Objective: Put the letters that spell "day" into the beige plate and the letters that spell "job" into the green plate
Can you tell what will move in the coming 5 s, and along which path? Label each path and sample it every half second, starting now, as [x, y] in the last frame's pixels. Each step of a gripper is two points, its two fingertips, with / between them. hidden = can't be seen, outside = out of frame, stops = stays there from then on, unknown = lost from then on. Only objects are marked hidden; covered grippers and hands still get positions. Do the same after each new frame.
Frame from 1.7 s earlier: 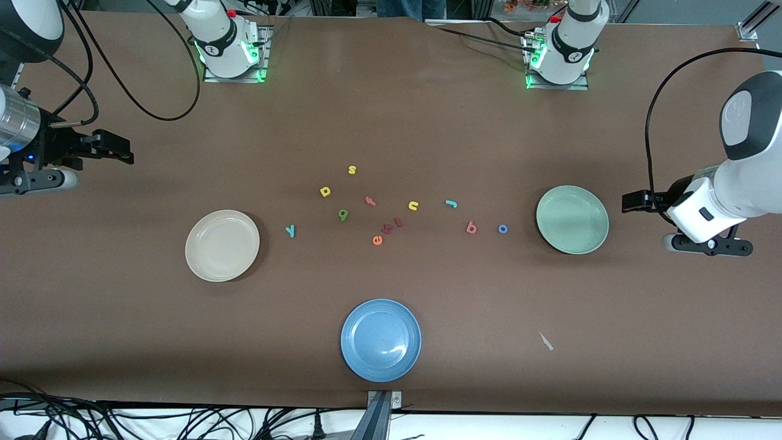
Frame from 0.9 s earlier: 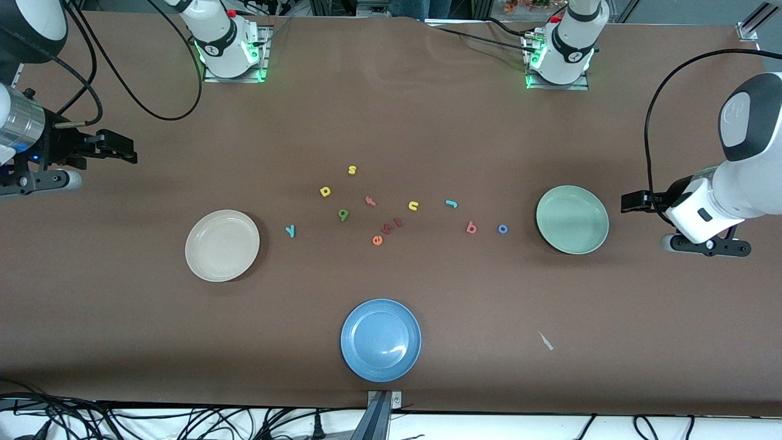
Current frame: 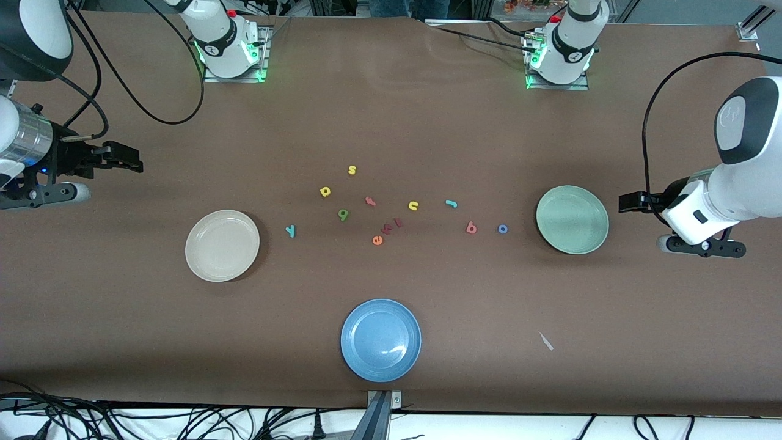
robot's right gripper: [95, 174]/[140, 169] [99, 174]/[143, 168] [101, 174]/[145, 168] [104, 174]/[148, 168] [107, 175]/[150, 170] [107, 176]/[150, 170] [108, 177]/[151, 171] [93, 170]/[138, 165] [76, 157]/[123, 152] [79, 157]/[126, 153] [82, 164]/[129, 160]

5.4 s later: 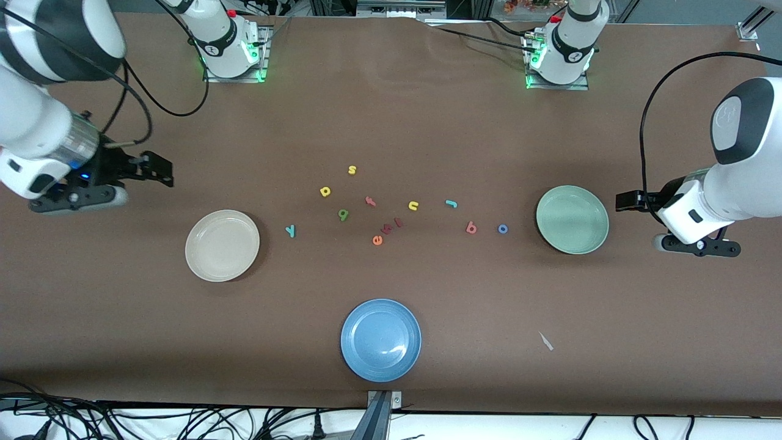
robot's right gripper: [128, 191]/[172, 185] [194, 224]/[233, 215] [235, 245]/[271, 234] [257, 247]/[290, 236] [264, 251]/[296, 240] [270, 246]/[300, 236] [273, 242]/[302, 232] [277, 240]/[301, 231] [279, 237]/[297, 231] stops

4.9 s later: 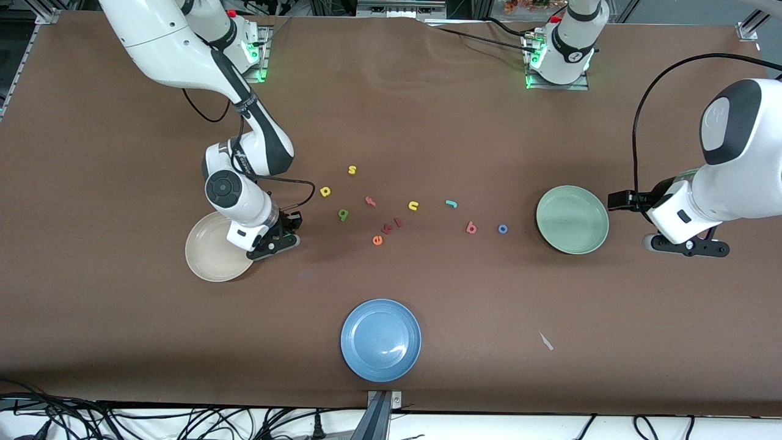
robot's left gripper: [610, 206]/[653, 210] [603, 206]/[645, 210] [570, 218]/[611, 217] [522, 225]/[557, 221] [492, 223]/[522, 217] [490, 226]/[511, 222] [490, 226]/[509, 222] [494, 227]/[506, 225] [501, 231]/[509, 230] [551, 218]/[560, 218] [555, 213]/[573, 214]
robot's right gripper: [284, 235]/[292, 233] [277, 235]/[283, 233] [236, 239]/[241, 236] [205, 246]/[210, 244] [207, 249]/[227, 240] [248, 238]/[270, 233] [295, 218]/[318, 214] [305, 210]/[331, 204] [311, 201]/[335, 194] [313, 196]/[337, 189] [318, 196]/[334, 191]

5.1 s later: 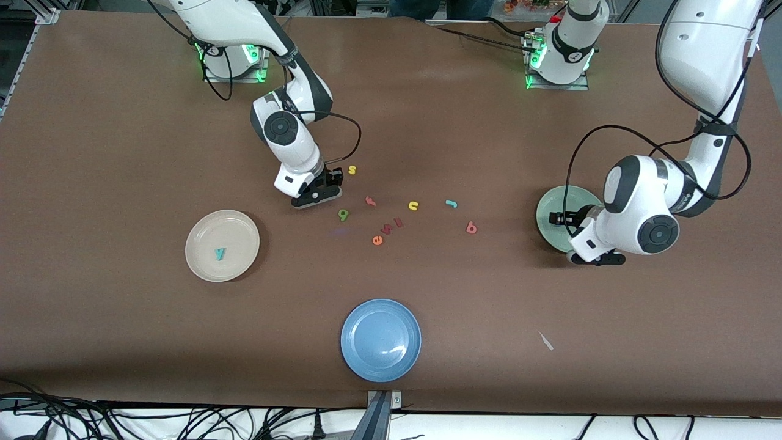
robot's left gripper: [553, 216]/[577, 216] [497, 218]/[531, 211] [458, 233]/[488, 222] [456, 237]/[483, 226] [453, 233]/[474, 225] [456, 232]/[470, 226] [461, 232]/[470, 228] [523, 225]/[534, 223] [576, 216]/[587, 216] [566, 216]/[593, 217] [496, 202]/[530, 193]
robot's right gripper: [319, 195]/[333, 191] [312, 200]/[321, 198] [273, 216]/[283, 212] [224, 230]/[233, 225] [213, 233]/[234, 224] [231, 234]/[255, 224] [276, 227]/[299, 223] [295, 218]/[316, 225] [323, 217]/[342, 227] [334, 214]/[353, 224] [333, 212]/[352, 222]

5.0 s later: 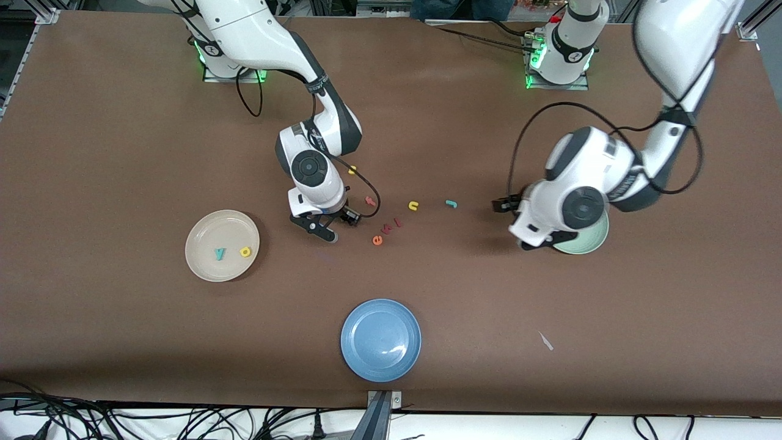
green letter a: hidden [343, 216] [341, 219] hidden hidden hidden hidden [220, 226] stops
teal letter j: [451, 203] hidden hidden hidden hidden hidden hidden hidden [558, 213] stops
robot's left gripper: [501, 202]/[535, 194] [444, 199]/[471, 183] [443, 207]/[461, 189] [444, 215]/[459, 196] [447, 208]/[450, 204] [472, 225]/[475, 223] [549, 219]/[553, 217] [574, 208]/[579, 207] [576, 213]/[605, 211] [596, 212]/[638, 211] [612, 213]/[656, 213]
robot's right gripper: [333, 212]/[351, 222] [339, 212]/[350, 218] [332, 216]/[340, 220] [252, 223]/[262, 224] [216, 229]/[229, 228] [194, 230]/[226, 230] [189, 238]/[225, 238] [163, 237]/[202, 238] [151, 227]/[192, 229] [100, 176]/[144, 179] [76, 153]/[121, 153]

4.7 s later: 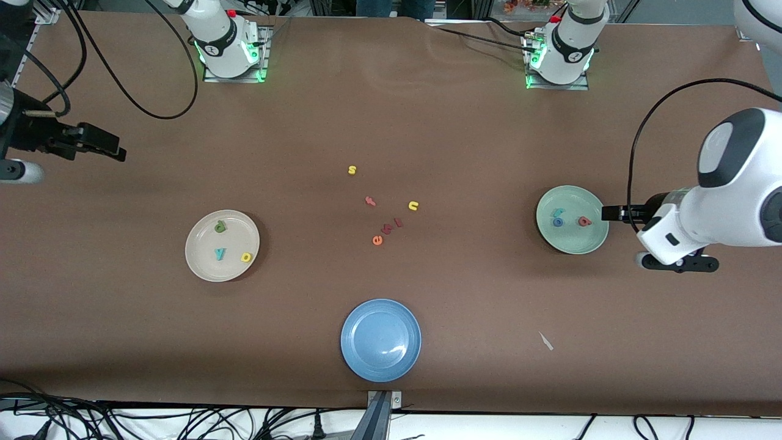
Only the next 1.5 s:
robot's left gripper: [606, 214]/[648, 215] [616, 213]/[660, 212] [628, 219]/[673, 218] [637, 218]/[682, 217]

